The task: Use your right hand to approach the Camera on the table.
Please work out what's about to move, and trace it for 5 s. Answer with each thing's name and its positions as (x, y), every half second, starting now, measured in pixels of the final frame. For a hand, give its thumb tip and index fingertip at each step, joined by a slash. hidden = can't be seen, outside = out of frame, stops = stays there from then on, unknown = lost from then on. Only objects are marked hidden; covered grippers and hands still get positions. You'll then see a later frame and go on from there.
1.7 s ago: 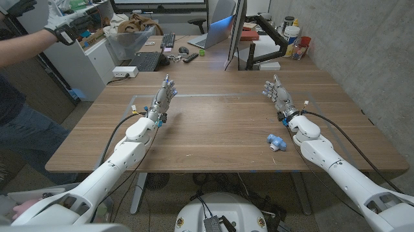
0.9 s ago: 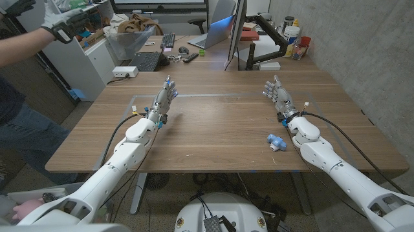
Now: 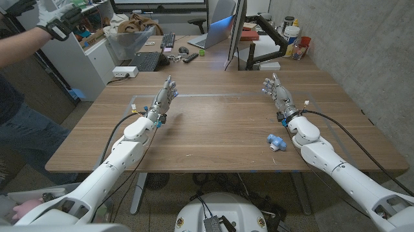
gloved human hand on the right: (39, 0)/(76, 5) (34, 0)/(70, 1) (30, 0)/(65, 0) (28, 0)/(61, 0) (24, 0)/(57, 0) (20, 0)/(53, 0) (17, 0)/(49, 0) (14, 0)/(45, 0) (11, 0)/(41, 0) (8, 0)/(38, 0) (5, 1)/(35, 0)

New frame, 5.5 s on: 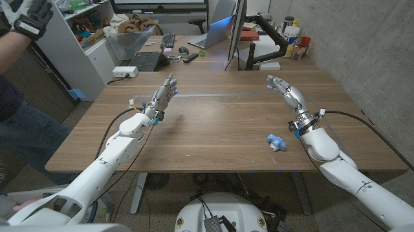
right robot hand: (272, 81)/(268, 76) (271, 85)/(268, 78) (270, 88)/(267, 81) (270, 92)/(268, 84) (270, 94)/(268, 86) (269, 97)/(267, 88) (269, 100)/(267, 91) (268, 104)/(267, 93) (268, 107)/(267, 96) (268, 110)/(267, 98) (267, 112)/(266, 100)
gloved human hand on the right: (1, 2)/(31, 0) (1, 6)/(29, 0) (0, 9)/(28, 0) (0, 12)/(25, 0) (0, 14)/(24, 2) (0, 16)/(21, 3) (0, 18)/(19, 5) (0, 19)/(17, 6) (0, 21)/(16, 8) (0, 22)/(15, 10) (0, 23)/(14, 12)

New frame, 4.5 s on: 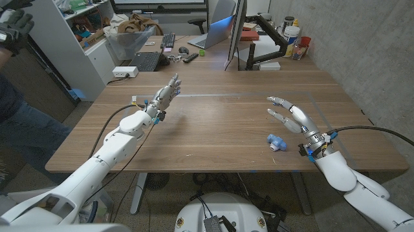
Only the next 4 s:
right robot hand: (268, 110)/(267, 98) (267, 112)/(266, 100) (265, 115)/(265, 102) (264, 119)/(265, 105) (262, 123)/(263, 108) (260, 127)/(261, 111) (259, 130)/(260, 114) (259, 132)/(260, 116) (258, 135)/(259, 118)
gloved human hand on the right: (0, 22)/(15, 10) (0, 23)/(14, 12) (0, 24)/(13, 14) (0, 26)/(14, 17) (0, 29)/(16, 21) (0, 31)/(19, 24) (1, 34)/(22, 27) (3, 37)/(26, 31) (5, 41)/(30, 34)

